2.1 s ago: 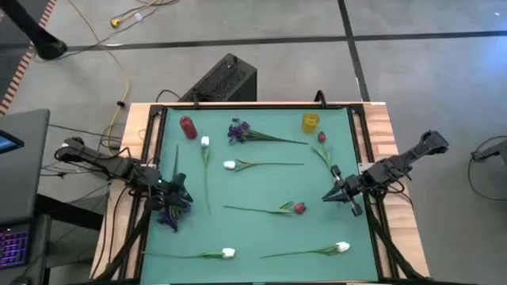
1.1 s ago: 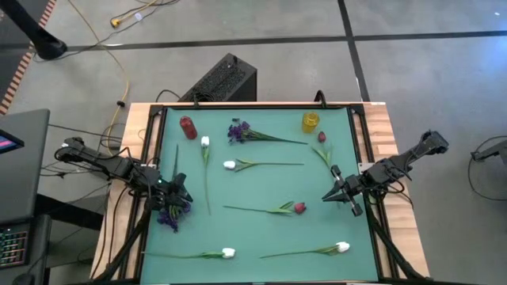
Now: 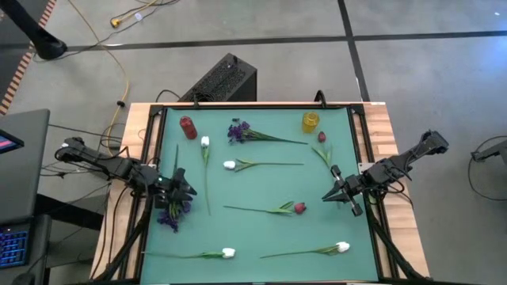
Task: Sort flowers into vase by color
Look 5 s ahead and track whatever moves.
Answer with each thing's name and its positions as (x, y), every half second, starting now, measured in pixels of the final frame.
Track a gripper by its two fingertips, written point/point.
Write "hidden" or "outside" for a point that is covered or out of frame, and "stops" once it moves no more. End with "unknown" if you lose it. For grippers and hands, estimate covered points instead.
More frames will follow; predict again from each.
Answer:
red tulip: (327, 162) (327, 162) (327, 162) (327, 162) (327, 162) (327, 162) (327, 162) (327, 162) (327, 162) (327, 162) (298, 146)
robot's left gripper: (196, 195)/(193, 200) (197, 192)/(193, 198) (201, 177)/(200, 184) (196, 152)/(200, 161) (211, 163)/(212, 174) (206, 190)/(201, 201) (209, 170)/(207, 181) (211, 168)/(211, 178) stops
robot's right gripper: (323, 201)/(322, 199) (323, 201)/(322, 199) (319, 177)/(319, 175) (315, 163)/(315, 161) (307, 162)/(308, 160) (302, 170)/(302, 168) (318, 159)/(320, 158) (329, 160)/(339, 155) (327, 170)/(336, 165) (328, 174)/(334, 171) (323, 163)/(324, 163)

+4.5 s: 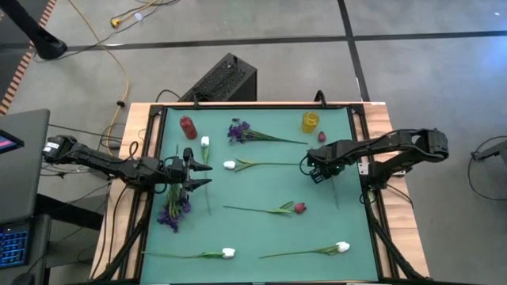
red tulip: (327, 162) (296, 144) (264, 127) (233, 110) (196, 93) (188, 90) (186, 91) (186, 94) (189, 101) (193, 107) (189, 108)
robot's left gripper: (213, 169)/(212, 179) (212, 168)/(212, 178) (210, 161)/(212, 171) (200, 159)/(203, 167) (199, 162)/(202, 170) stops
robot's right gripper: (329, 173)/(333, 171) (322, 163)/(323, 162) (273, 144)/(273, 143) (226, 119)/(226, 118) (191, 103)/(191, 102) (187, 100)/(187, 100) (188, 100)/(188, 100) (187, 105)/(188, 104) (185, 112)/(186, 110) (187, 119)/(190, 111) (192, 123)/(196, 113)

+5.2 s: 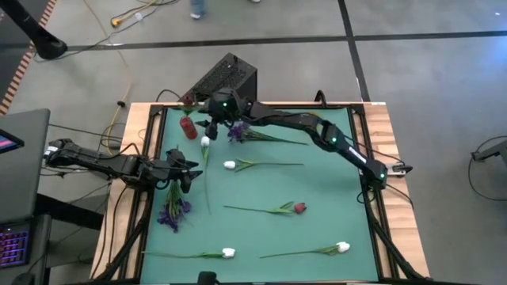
red tulip: (275, 209) (275, 209) (275, 209) (275, 209) (275, 209) (275, 209) (275, 210) (271, 204) (264, 199) (257, 199) (254, 202)
robot's left gripper: (199, 165)/(203, 172) (199, 165)/(203, 171) (205, 172)/(207, 179) (237, 185)/(236, 195) (264, 199)/(263, 209) (265, 206)/(263, 216) (259, 211)/(259, 211) (258, 204)/(258, 204) (248, 191)/(248, 191) (233, 166)/(233, 166) (243, 187)/(242, 190)
robot's right gripper: (197, 123)/(201, 113) (244, 131)/(246, 120) (275, 145)/(277, 134) (287, 176)/(288, 164) (294, 195)/(294, 182) (296, 202)/(296, 188) (295, 200)/(296, 187) (292, 198)/(294, 185) (288, 187)/(290, 175) (286, 179)/(290, 167) (287, 178)/(290, 166)

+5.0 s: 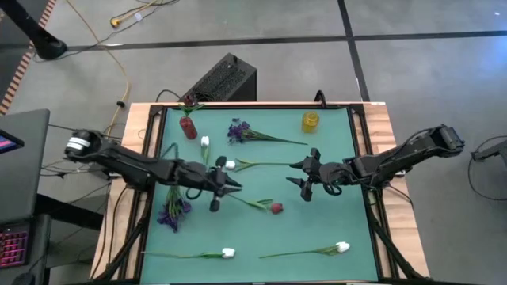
red tulip: (254, 202) (254, 202) (254, 202) (255, 202) (256, 201) (257, 193) (260, 187) (261, 175) (261, 167) stops
robot's left gripper: (243, 187)/(242, 190) (249, 195)/(247, 205) (243, 193)/(242, 204) (244, 197)/(243, 203) (244, 200)/(244, 203) (246, 191)/(246, 191) (253, 188)/(253, 188) (256, 181)/(256, 181) (261, 175)/(261, 175) (260, 171)/(260, 171) (260, 171)/(260, 171)
robot's right gripper: (287, 178)/(290, 166) (288, 181)/(291, 169) (288, 182)/(292, 170) (288, 181)/(292, 170) (288, 182)/(292, 171) (288, 183)/(292, 171) (288, 182)/(291, 170) (274, 183)/(277, 170) (253, 191)/(253, 177) (250, 185)/(250, 172) (250, 177)/(250, 174)

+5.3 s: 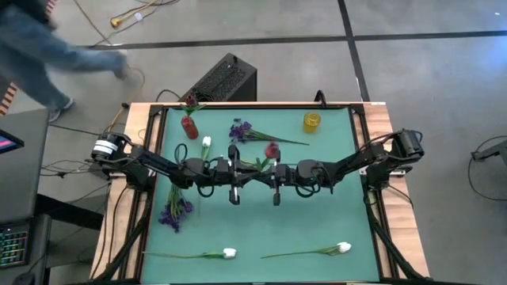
red tulip: (261, 166) (260, 162) (259, 161) (259, 162) (253, 156) (200, 107) (170, 85) (166, 80) (162, 75) (168, 81) (172, 85)
robot's left gripper: (261, 171)/(261, 173) (262, 171)/(262, 180) (262, 172)/(262, 178) (262, 175)/(262, 175) (257, 166)/(257, 167) (211, 119)/(211, 119) (186, 102)/(186, 102) (175, 97)/(175, 97) (172, 89)/(172, 89) (179, 95)/(179, 95) (181, 100)/(181, 100)
robot's right gripper: (251, 177)/(251, 176) (256, 176)/(256, 176) (257, 176)/(257, 176) (257, 180)/(257, 178) (258, 186)/(258, 173) (258, 186)/(259, 173) (260, 186)/(260, 172) (259, 178)/(261, 165) stops

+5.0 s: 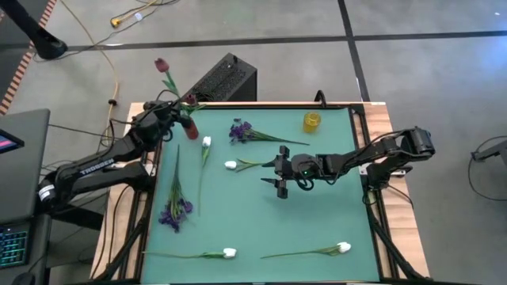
red tulip: (172, 85) (177, 89) (178, 94) (181, 100) (185, 107) stops
purple flower bunch: (255, 135) (255, 135) (255, 135) (255, 135) (255, 135) (255, 135) (255, 135) (253, 132) (247, 123) (232, 122) (228, 153)
robot's left gripper: (181, 100)/(181, 100) (186, 105)/(186, 105) (188, 111)/(188, 111) (185, 113)/(189, 115) (179, 116)/(184, 119) (172, 126)/(177, 129) (180, 140)/(185, 143) (184, 145)/(187, 149) (186, 160)/(188, 165) (204, 169)/(205, 175) (230, 169)/(230, 176)
robot's right gripper: (261, 179)/(262, 166) (261, 179)/(262, 166) (261, 179)/(262, 166) (261, 179)/(262, 166) (262, 173)/(264, 160) (277, 142)/(281, 132) (283, 148)/(286, 139) (283, 140)/(283, 140) (277, 132)/(277, 132) (263, 137)/(263, 137) (250, 165)/(250, 165)

